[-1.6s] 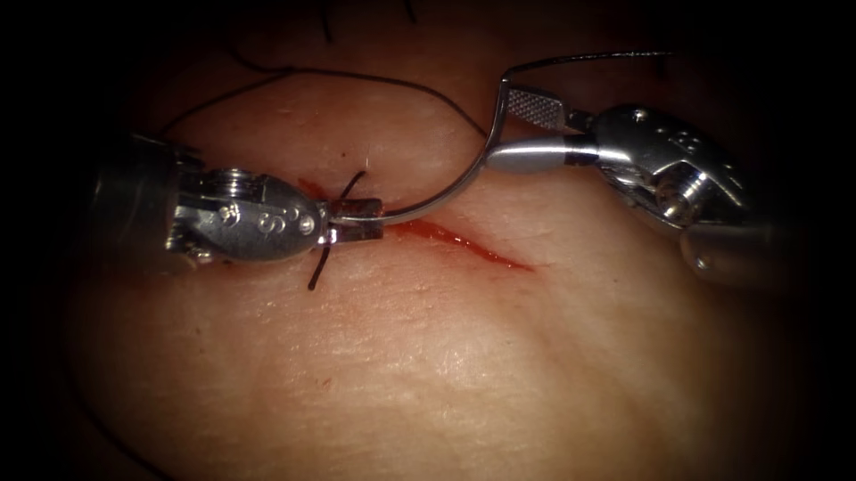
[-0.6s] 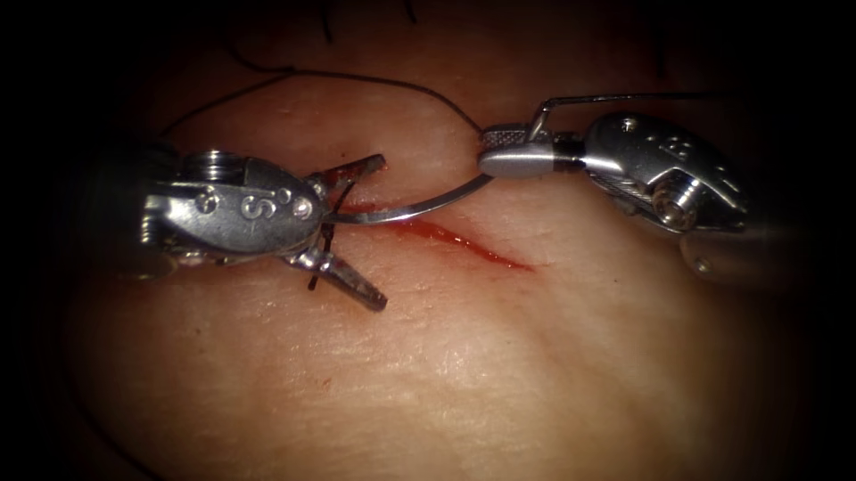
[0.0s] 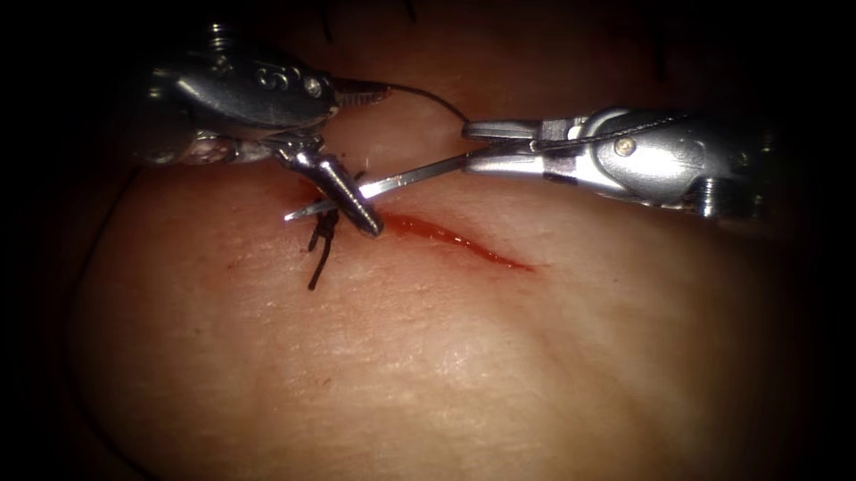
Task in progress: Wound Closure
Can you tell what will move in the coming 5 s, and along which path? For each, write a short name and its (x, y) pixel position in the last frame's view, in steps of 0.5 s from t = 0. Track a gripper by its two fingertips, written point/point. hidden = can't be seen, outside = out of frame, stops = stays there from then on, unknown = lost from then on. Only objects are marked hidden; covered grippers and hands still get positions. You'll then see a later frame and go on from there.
curved suture needle: (401, 180) (381, 196) (360, 211) (342, 204) (356, 200) (373, 215) (392, 213) (401, 208) (421, 206) (449, 204) (460, 186)
black suture thread: (348, 220) (369, 239) (390, 257) (395, 261) (381, 247) (368, 243) (368, 243) (368, 243) (374, 243) (381, 243) (385, 243)
left gripper: (389, 91)/(377, 230) (391, 138)/(387, 230) (393, 186)/(397, 231) (383, 195)/(381, 220) (409, 188)/(409, 210) (427, 195)/(435, 211) (443, 191)/(451, 209) (453, 184)/(459, 204) (444, 140)/(465, 216) (306, 80)/(336, 218) (277, 144)/(312, 271)
right gripper: (464, 130)/(465, 163) (435, 148)/(436, 184) (406, 166)/(407, 206) (421, 108)/(419, 212) (451, 100)/(415, 194) (427, 94)/(376, 172) (429, 99)/(389, 160) (423, 108)/(399, 140) (441, 110)/(420, 142) (461, 110)/(445, 139) (473, 91)/(457, 122)

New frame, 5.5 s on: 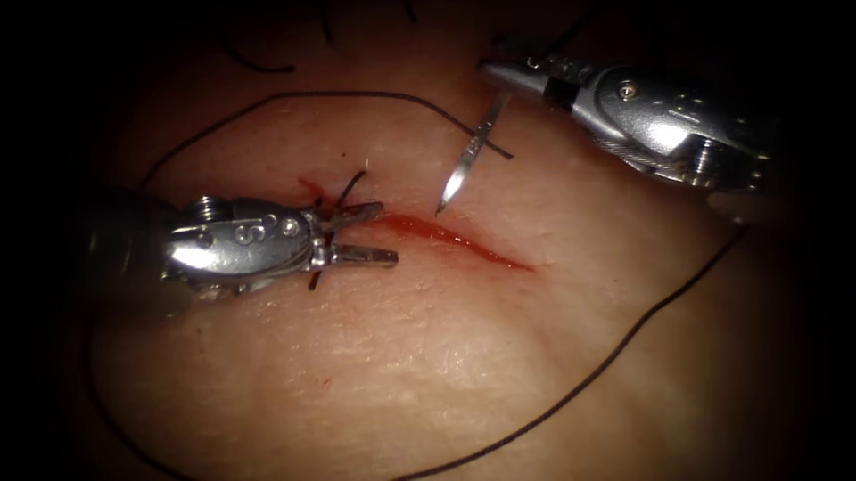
curved suture needle: (484, 132) (471, 118) (461, 120) (452, 122) (447, 121) (445, 118) (434, 147) (423, 177) (413, 203) (408, 217) (405, 230)
black suture thread: (388, 247) (391, 251) (389, 251) (388, 251) (388, 251) (388, 251) (393, 251) (397, 250) (401, 251) (402, 254) (405, 257)
left gripper: (383, 208)/(397, 258) (403, 235)/(408, 254) (404, 240)/(409, 258) (406, 244)/(410, 262) (406, 247)/(409, 264) (404, 249)/(407, 265) (403, 249)/(406, 263) (403, 249)/(406, 262) (403, 249)/(405, 261) (404, 253)/(406, 265) (403, 257)/(405, 269)
right gripper: (494, 43)/(479, 67) (472, 31)/(459, 60) (459, 34)/(446, 63) (446, 37)/(434, 67) (439, 42)/(427, 72) (435, 48)/(424, 77) (420, 81)/(411, 110) (406, 113)/(398, 142) (394, 142)/(387, 172) (389, 157)/(381, 186) (386, 167)/(379, 198)

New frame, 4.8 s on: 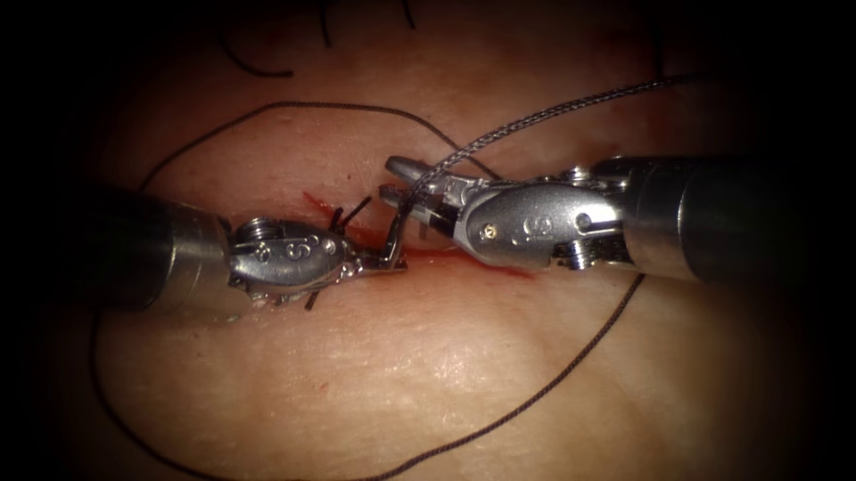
curved suture needle: (407, 224) (402, 239) (398, 249) (396, 266) (399, 267) (423, 199) (444, 182) (444, 178) (442, 168) (439, 155) (437, 143)
black suture thread: (404, 255) (407, 259) (408, 259) (411, 263) (412, 263) (399, 250) (395, 240) (395, 239) (393, 241) (391, 244) (388, 247)
left gripper: (405, 257)/(407, 269) (401, 257)/(402, 270) (399, 255)/(400, 269) (396, 254)/(398, 269) (396, 255)/(397, 269) (397, 254)/(400, 267) (401, 259)/(404, 273) (410, 276)/(412, 287) (408, 284)/(410, 295) (404, 290)/(405, 301) (399, 297)/(401, 307)
right gripper: (387, 163)/(380, 192) (385, 174)/(378, 207) (381, 182)/(373, 215) (377, 196)/(369, 232) (380, 195)/(370, 232) (409, 140)/(395, 171) (443, 122)/(427, 146) (444, 117)/(427, 141) (439, 109)/(422, 130) (432, 101)/(417, 118) (425, 93)/(412, 105)

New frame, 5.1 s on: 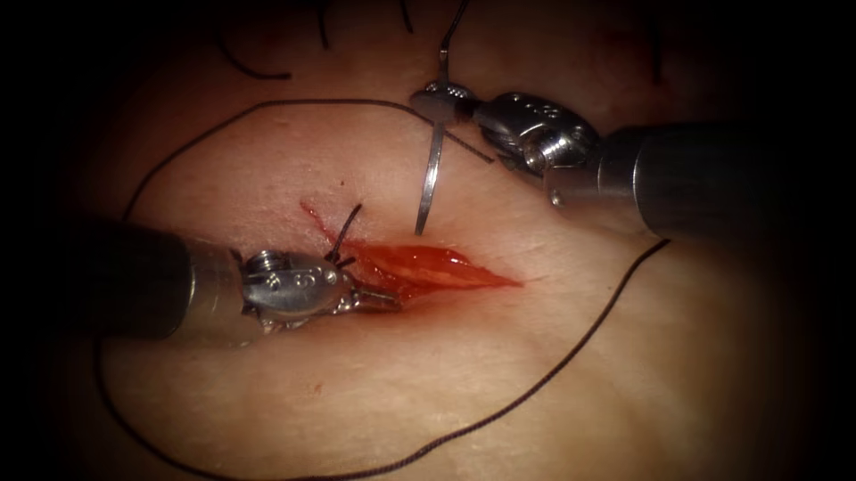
curved suture needle: (436, 140) (435, 140) (429, 156) (432, 178) (429, 172) (425, 171) (414, 216) (403, 261) (409, 246) (411, 244) (415, 236)
black suture thread: (388, 247) (388, 247) (385, 249) (383, 251) (383, 251) (384, 250) (391, 241) (399, 232) stops
left gripper: (399, 298)/(400, 309) (396, 301)/(397, 312) (391, 304)/(392, 315) (387, 307)/(388, 318) (385, 307)/(387, 318) (384, 309)/(385, 319) (383, 307)/(385, 318) (383, 305)/(384, 317) (383, 303)/(384, 317) (361, 310)/(362, 325) (383, 278)/(390, 330)
right gripper: (424, 91)/(411, 103) (422, 95)/(408, 104) (416, 107)/(400, 117) (423, 126)/(407, 138) (417, 124)/(403, 134) (411, 128)/(397, 136) (397, 178)/(385, 186) (384, 228)/(372, 235) (388, 214)/(377, 219) (404, 196)/(377, 226) (437, 183)/(413, 214)

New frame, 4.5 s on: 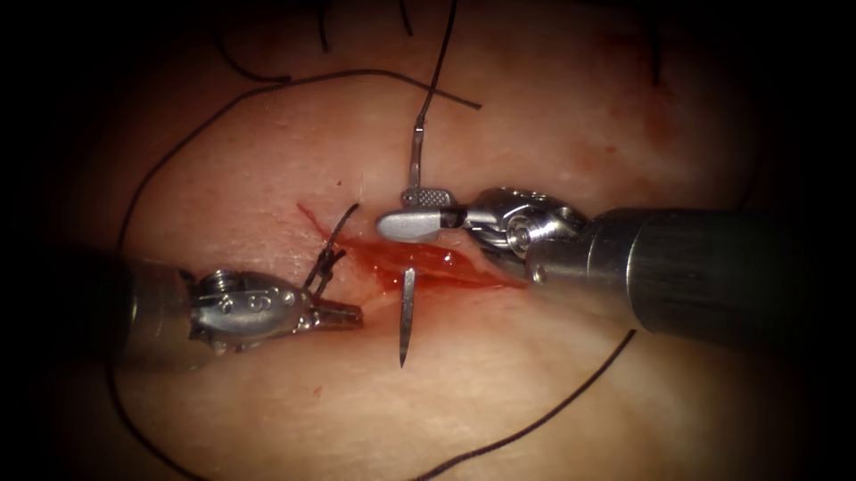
curved suture needle: (411, 244) (415, 236) (419, 227) (424, 214) (419, 307) (398, 251) (350, 87) (347, 60) (404, 160) (420, 203) (430, 223)
left gripper: (361, 310)/(362, 325) (383, 278)/(390, 330) (405, 246)/(417, 335) (432, 263)/(436, 289) (411, 366)/(407, 395) (377, 315)/(373, 347) (339, 123)/(339, 149) (341, 80)/(344, 96) (396, 229)/(401, 259) (431, 283)/(435, 314) (449, 305)/(452, 334)
right gripper: (404, 196)/(377, 226) (437, 183)/(413, 214) (469, 170)/(448, 202) (472, 175)/(451, 207) (479, 179)/(459, 211) (484, 185)/(464, 217) (486, 188)/(467, 219) (485, 182)/(465, 213) (488, 165)/(468, 199) (477, 161)/(456, 191) (443, 166)/(420, 196)

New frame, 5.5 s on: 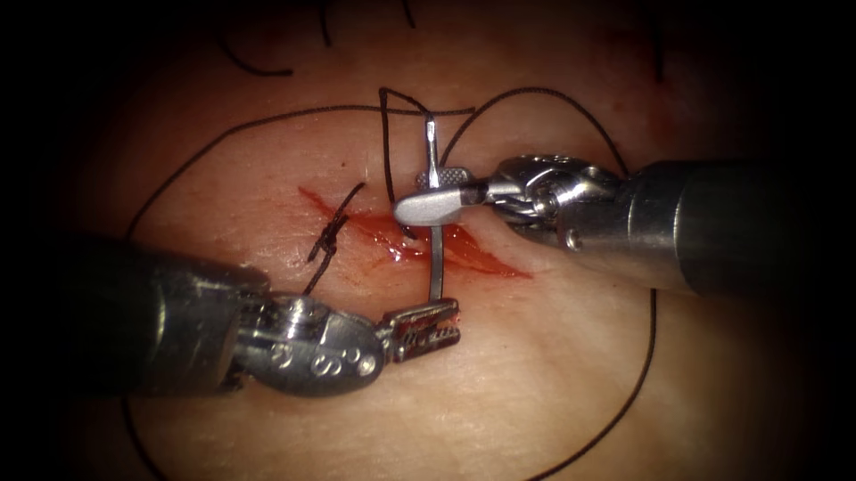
curved suture needle: (436, 226) (465, 224) (477, 255) (469, 260) (461, 264) (453, 258) (447, 214) (441, 169) (422, 173) (394, 210) (385, 220)
left gripper: (456, 306)/(460, 337) (452, 314)/(455, 345) (385, 290)/(385, 306) (395, 271)/(393, 285) (405, 253)/(401, 264) (410, 239)/(404, 249) (396, 245)/(387, 255) (382, 251)/(369, 262) (375, 256)/(363, 267) (373, 259)/(364, 270) (358, 255)/(350, 271)
right gripper: (416, 180)/(395, 211) (439, 168)/(427, 176) (440, 167)/(435, 187) (434, 165)/(427, 189) (428, 162)/(418, 191) (422, 152)/(411, 184) (420, 109)/(408, 141) (418, 67)/(404, 99) (398, 82)/(385, 114) (366, 137)/(355, 167) (358, 151)/(349, 180)

